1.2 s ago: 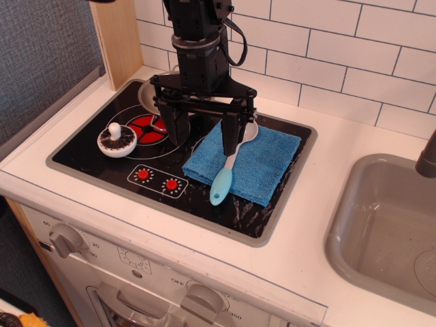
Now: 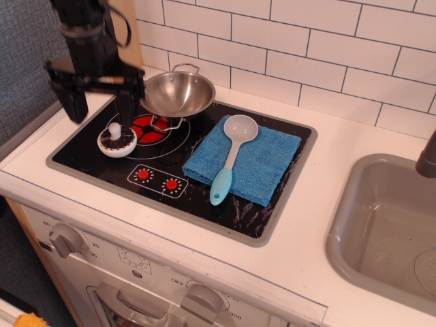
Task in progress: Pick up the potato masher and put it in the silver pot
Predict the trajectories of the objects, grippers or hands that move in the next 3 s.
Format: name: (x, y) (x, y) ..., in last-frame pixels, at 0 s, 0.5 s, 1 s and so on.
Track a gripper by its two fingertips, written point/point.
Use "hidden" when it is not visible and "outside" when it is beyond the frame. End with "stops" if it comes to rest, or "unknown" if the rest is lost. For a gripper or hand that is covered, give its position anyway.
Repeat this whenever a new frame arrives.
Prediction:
white toy mushroom: (117, 140) (118, 140) (119, 136) (129, 126) (149, 117) (168, 108) (179, 103)
black gripper: (78, 122)/(127, 126) (94, 142)/(129, 144) (102, 141)/(121, 143) (114, 125)/(135, 128) (132, 106)/(163, 110) (150, 87)/(190, 93) (161, 76)/(207, 82)

